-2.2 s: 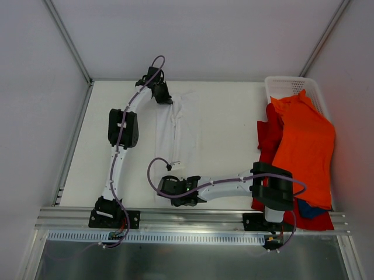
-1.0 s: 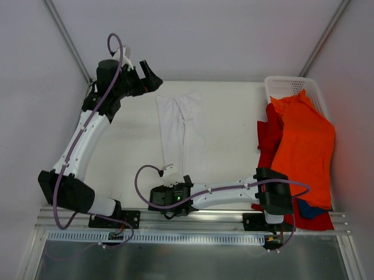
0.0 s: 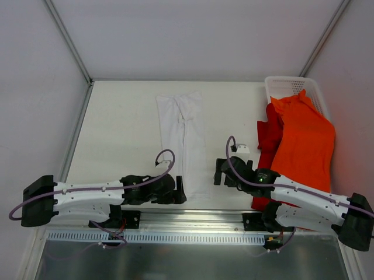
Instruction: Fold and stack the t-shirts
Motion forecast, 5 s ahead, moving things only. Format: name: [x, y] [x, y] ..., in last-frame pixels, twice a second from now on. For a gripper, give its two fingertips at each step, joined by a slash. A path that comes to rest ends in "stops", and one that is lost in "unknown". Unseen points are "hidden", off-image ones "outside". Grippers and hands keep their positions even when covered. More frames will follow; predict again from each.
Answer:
white t-shirt: [183, 147] [183, 147] [183, 147] [183, 147] [183, 149] [181, 147] [180, 140] [180, 133] [178, 131] stops
robot's left gripper: [167, 198]/[185, 198] [169, 199]/[185, 195] [168, 195]/[180, 189] [169, 193]/[175, 190] [173, 193]/[173, 193] [170, 191]/[170, 191] [162, 170]/[163, 170] [157, 150]/[158, 150] [159, 133]/[160, 133] [166, 128]/[166, 127] [167, 126]/[168, 126]
robot's right gripper: [215, 177]/[235, 177] [211, 178]/[230, 179] [203, 187]/[217, 187] [200, 196]/[201, 196] [199, 196]/[199, 196] [197, 190]/[198, 190] [195, 172]/[196, 172] [189, 154]/[190, 154] [188, 138]/[188, 138] [193, 135]/[193, 135] [188, 132]/[206, 132]

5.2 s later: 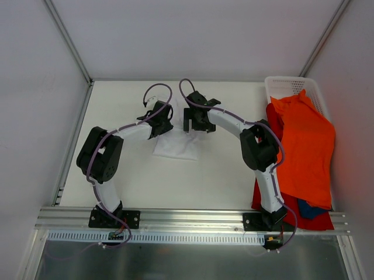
white t-shirt: [178, 128] [175, 128] [175, 128] [175, 127] [174, 126] [174, 125] [175, 121] [177, 118] stops
robot's left gripper: [164, 128]/[169, 126] [148, 114]/[164, 105] [130, 106]/[148, 96] [124, 140]/[143, 132] [125, 142]/[143, 133] [125, 142]/[144, 134] [126, 144]/[145, 136] [129, 147]/[147, 139] [149, 146]/[163, 139] [150, 146]/[162, 138] [152, 143]/[154, 142]
robot's right gripper: [189, 132]/[207, 131] [199, 120]/[219, 120] [181, 126]/[181, 126] [178, 144]/[178, 144] [179, 143]/[179, 143] [181, 136]/[181, 136] [177, 120]/[180, 121] [183, 111]/[198, 114] [194, 137]/[210, 141] [184, 142]/[197, 148] [182, 140]/[190, 143]

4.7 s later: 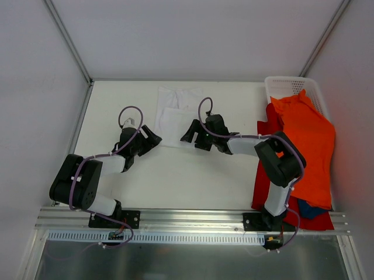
white t-shirt: [178, 118] [177, 118] [178, 118] [178, 118] [178, 118] [177, 131] [174, 131] [174, 122] [174, 111] [177, 95] [178, 92]
robot's left gripper: [150, 145]/[160, 138] [153, 144]/[153, 143] [145, 143]/[157, 134] [147, 141]/[157, 132] [155, 139]/[155, 139] [157, 150]/[158, 149] [154, 146]/[154, 146] [159, 123]/[159, 122] [159, 106]/[159, 106] [161, 88]/[162, 87] [162, 88]/[162, 87]
robot's right gripper: [181, 140]/[194, 145] [187, 144]/[188, 145] [188, 145]/[188, 145] [188, 145]/[188, 145] [188, 145]/[188, 145] [194, 159]/[194, 159] [193, 152]/[193, 152] [193, 128]/[193, 128] [191, 110]/[191, 110] [196, 91]/[196, 91] [194, 88]/[194, 88]

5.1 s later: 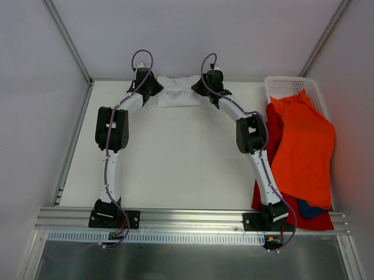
white t-shirt: [178, 92] [177, 88] [178, 87] [178, 87] [178, 87] [178, 87] [183, 88] [185, 89] [159, 93] [125, 94] [107, 93]
robot's left gripper: [162, 87]/[162, 87] [161, 77]/[162, 76] [157, 76]/[167, 69] [152, 80]/[163, 73] [144, 93]/[157, 84] [147, 101]/[158, 91] [161, 96]/[171, 86] [174, 96]/[175, 95] [155, 100]/[156, 100] [110, 103]/[111, 103] [88, 94]/[90, 91]
robot's right gripper: [193, 88]/[193, 88] [193, 75]/[193, 75] [188, 71]/[201, 77] [189, 82]/[205, 86] [205, 108]/[223, 112] [229, 140]/[247, 144] [236, 144]/[255, 150] [239, 146]/[258, 152] [239, 149]/[257, 156] [239, 154]/[256, 160] [237, 155]/[255, 162]

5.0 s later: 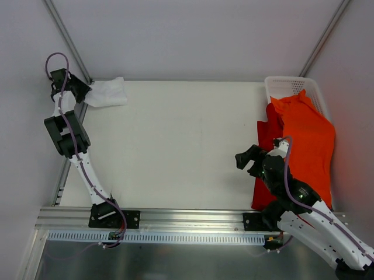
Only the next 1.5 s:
robot's left gripper: [86, 96]/[90, 89] [86, 97]/[95, 83] [94, 93]/[100, 77] [124, 96]/[147, 96]
robot's right gripper: [237, 155]/[255, 162] [237, 156]/[255, 162] [232, 152]/[252, 155] [222, 139]/[247, 132]

